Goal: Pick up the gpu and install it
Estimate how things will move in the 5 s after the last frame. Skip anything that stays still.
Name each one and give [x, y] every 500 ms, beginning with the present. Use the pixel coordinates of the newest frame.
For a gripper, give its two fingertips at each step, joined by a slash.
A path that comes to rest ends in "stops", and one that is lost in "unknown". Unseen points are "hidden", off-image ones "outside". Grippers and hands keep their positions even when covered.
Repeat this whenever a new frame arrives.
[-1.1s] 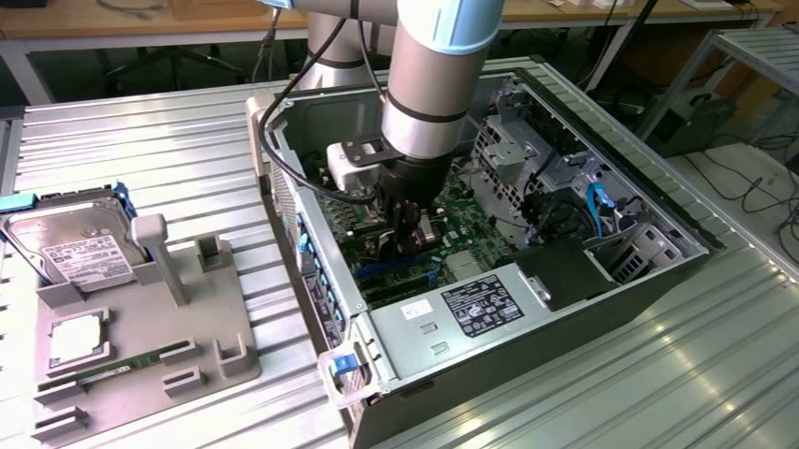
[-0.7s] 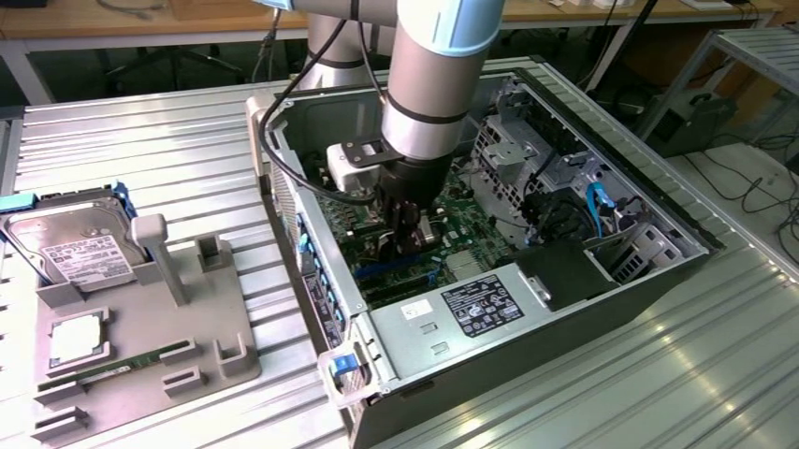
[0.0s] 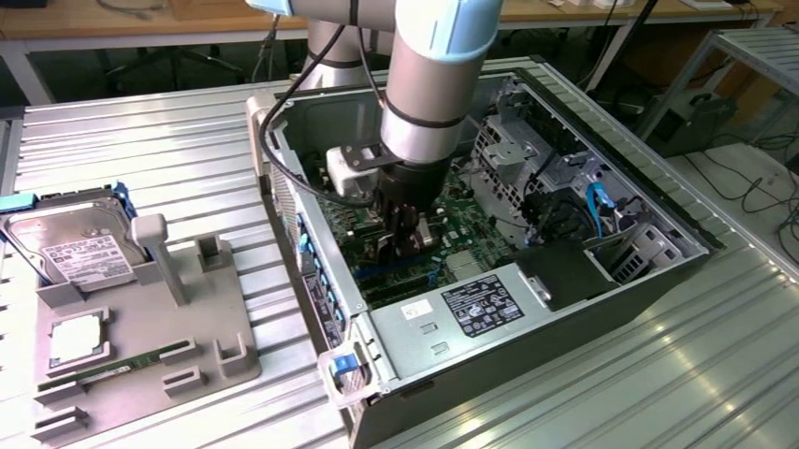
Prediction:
gripper: [389, 249]/[395, 259] [389, 249]/[395, 260] [389, 249]/[395, 260] [388, 253]/[393, 263] [388, 253]/[393, 264] [387, 253]/[393, 264] [388, 247]/[395, 262] [390, 235]/[398, 250] [393, 221]/[401, 236] [395, 220]/[401, 231] [398, 226]/[398, 226]

